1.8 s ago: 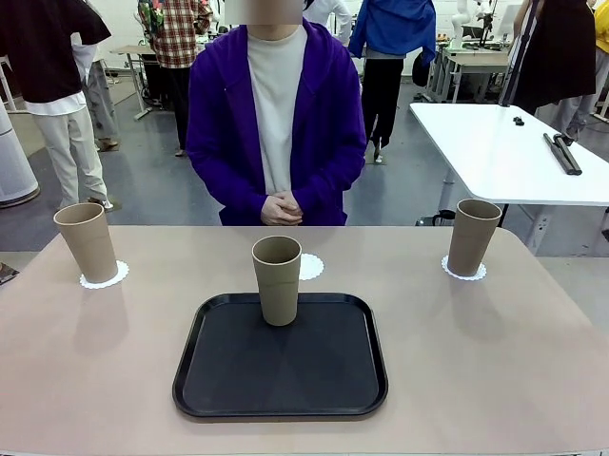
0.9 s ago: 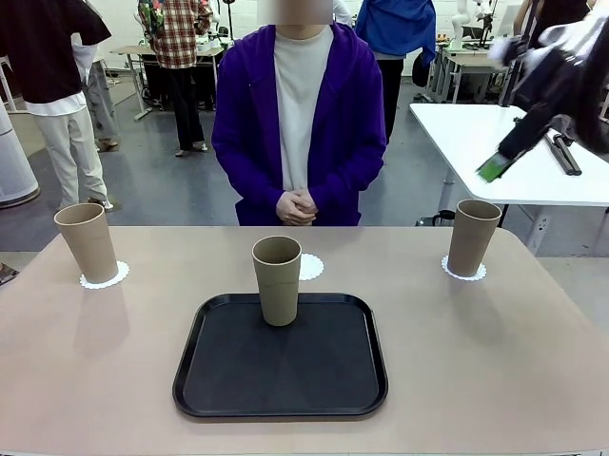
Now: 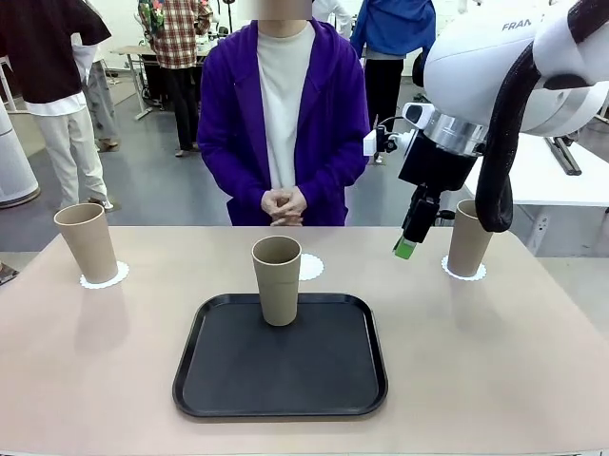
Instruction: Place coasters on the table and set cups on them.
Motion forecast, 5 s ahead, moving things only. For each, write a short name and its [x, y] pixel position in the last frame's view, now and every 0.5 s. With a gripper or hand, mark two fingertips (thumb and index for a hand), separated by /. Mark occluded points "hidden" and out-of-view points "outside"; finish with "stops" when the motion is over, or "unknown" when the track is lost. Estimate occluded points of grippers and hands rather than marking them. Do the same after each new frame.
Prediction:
human hand on the left: [286, 198]/[293, 213] [290, 218]/[295, 225] stops
human hand on the right: [276, 194]/[272, 215] [280, 211]/[284, 221] stops
robot's right gripper: [408, 230]/[401, 255] [408, 227]/[400, 251] [388, 230]/[387, 257] [368, 226]/[369, 254] [346, 253]/[347, 278] [347, 251]/[348, 277] [340, 248]/[344, 275] [324, 255]/[332, 286] [324, 277]/[329, 308] [309, 283]/[316, 315] [307, 276]/[311, 306]

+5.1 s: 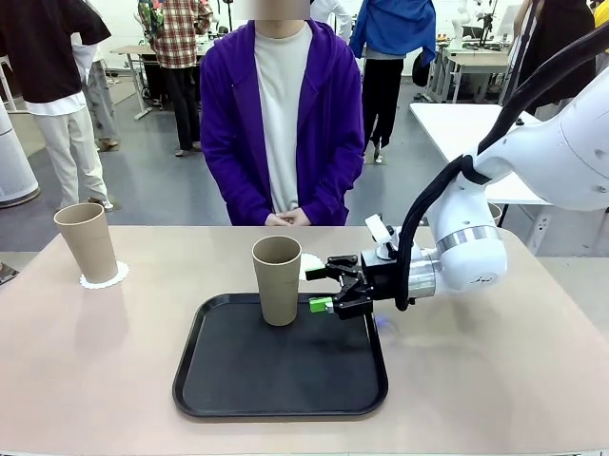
brown cup: [278, 279] [278, 279] [278, 279] [278, 279] [278, 279] [272, 278] [270, 264] [276, 223] [288, 190] [296, 185] [314, 189]
robot's right gripper: [306, 277]/[310, 305] [300, 279]/[303, 305] [298, 280]/[300, 306] [292, 279]/[294, 305] [281, 279]/[283, 305] [263, 284]/[264, 302] [262, 280]/[264, 302] [265, 231]/[268, 254] [281, 195]/[281, 217] [283, 194]/[283, 216] [306, 200]/[311, 216]

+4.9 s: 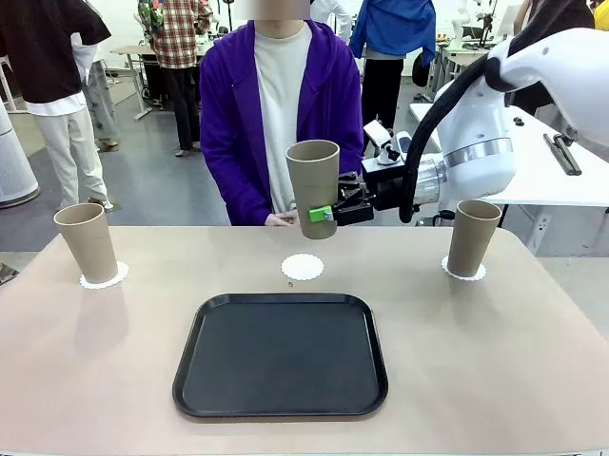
brown cup: [315, 188] [308, 190] [306, 196] [307, 199] [306, 207] [304, 221] [302, 231] [302, 235] stops
robot's right gripper: [306, 198]/[309, 215] [295, 199]/[303, 214] [296, 205]/[304, 218] [296, 206]/[305, 219] [293, 222]/[304, 237] [289, 231]/[303, 249] [289, 236]/[301, 254] [290, 240]/[302, 257] stops

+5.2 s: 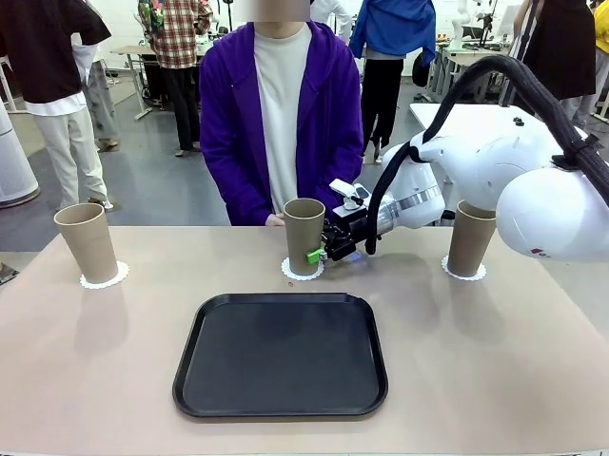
robot's right gripper: [294, 243]/[308, 258] [297, 243]/[311, 258] [305, 243]/[319, 259] [316, 234]/[329, 249] [353, 210]/[359, 219] [356, 202]/[342, 204] [385, 208]/[361, 217] [385, 206]/[362, 216] [385, 206]/[362, 216] [395, 202]/[370, 211] [488, 197]/[457, 188]

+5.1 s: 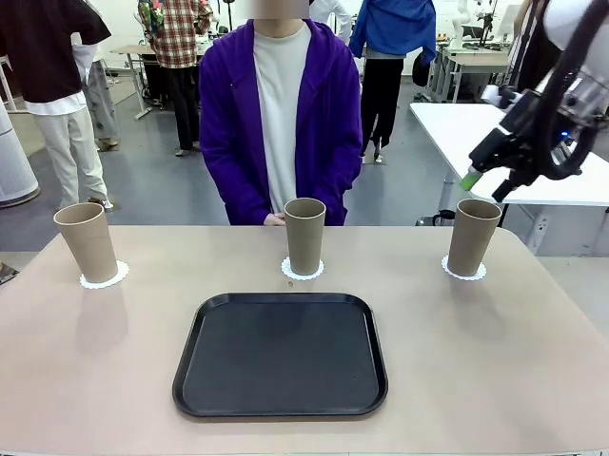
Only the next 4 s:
robot's right gripper: [497, 199]/[467, 187] [532, 202]/[521, 171] [567, 224]/[573, 186] [571, 249]/[582, 208] [575, 255]/[586, 213] stops

